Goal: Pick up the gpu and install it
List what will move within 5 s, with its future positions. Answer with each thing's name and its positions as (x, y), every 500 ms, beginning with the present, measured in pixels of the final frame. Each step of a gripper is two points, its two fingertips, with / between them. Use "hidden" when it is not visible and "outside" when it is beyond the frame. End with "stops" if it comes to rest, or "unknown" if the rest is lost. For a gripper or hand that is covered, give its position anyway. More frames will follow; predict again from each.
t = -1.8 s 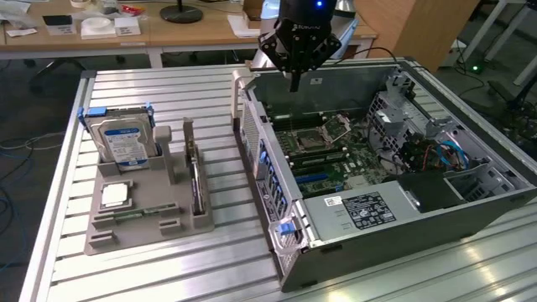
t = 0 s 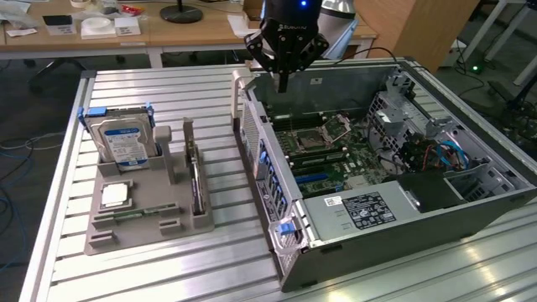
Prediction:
gripper: (279, 89)/(279, 89) (276, 89)/(275, 89) (272, 89)/(271, 89) (266, 90)/(265, 90) (260, 90)/(260, 90) (254, 91)/(254, 91) (249, 91)/(249, 91) (243, 92)/(243, 92) (238, 92)/(238, 92) (232, 93)/(232, 93) (226, 93)/(226, 93)

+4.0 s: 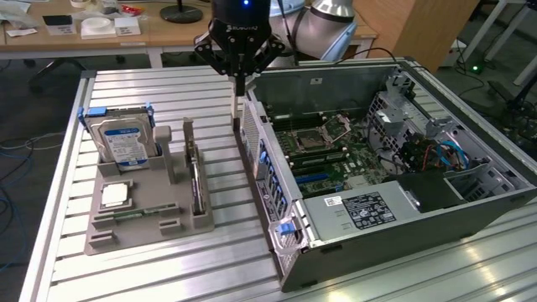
gripper: (238, 92)/(238, 92) (232, 93)/(232, 93) (226, 93)/(226, 93) (220, 94)/(220, 94) (214, 94)/(214, 94) (208, 95)/(208, 95) (202, 95)/(202, 95) (196, 96)/(196, 96) (190, 96)/(190, 96) (184, 97)/(184, 97) (182, 97)/(182, 97)

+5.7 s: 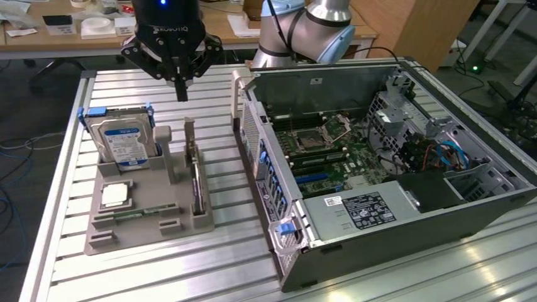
gripper: (182, 97)/(182, 97) (182, 97)/(182, 97) (190, 97)/(174, 98) (196, 96)/(167, 97) (202, 94)/(161, 96) (203, 94)/(159, 96) (203, 95)/(159, 99) (203, 98)/(159, 103) (203, 103)/(160, 108) (204, 107)/(161, 112) (204, 111)/(162, 117)

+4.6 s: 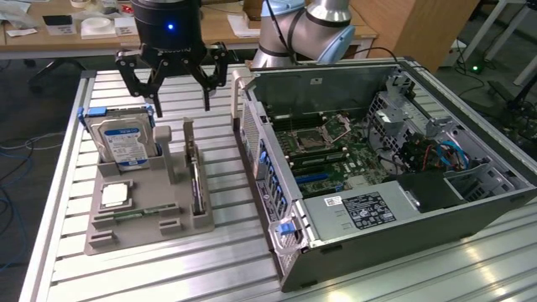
gripper: (204, 108)/(161, 113) (204, 112)/(162, 118) (205, 116)/(163, 122) (205, 120)/(164, 126) (205, 124)/(164, 130) (206, 128)/(165, 133) (206, 132)/(166, 137) (206, 135)/(167, 140) (207, 139)/(167, 143) (207, 142)/(168, 147) (207, 145)/(169, 150)

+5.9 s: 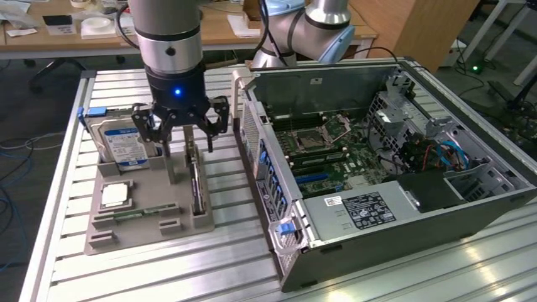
gripper: (208, 149)/(169, 154) (208, 154)/(170, 159) (208, 157)/(171, 162) (209, 161)/(171, 165) (209, 164)/(172, 169) (210, 170)/(173, 175) (210, 173)/(174, 178) (210, 175)/(175, 181) (211, 178)/(176, 184) (211, 181)/(176, 187) (211, 183)/(177, 189)

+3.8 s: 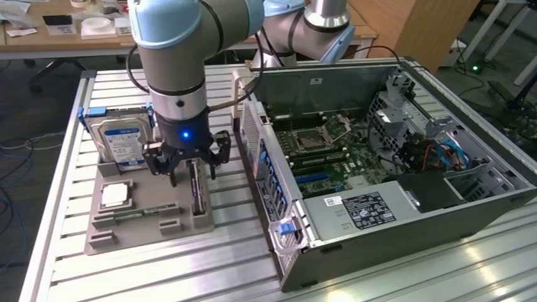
gripper: (211, 177)/(175, 183) (211, 180)/(176, 186) (211, 183)/(177, 189) (211, 183)/(177, 189) (210, 183)/(178, 189) (205, 185)/(183, 189) (204, 186)/(186, 189) (204, 186)/(186, 189) (204, 186)/(186, 189) (201, 187)/(190, 189) (201, 187)/(191, 189)

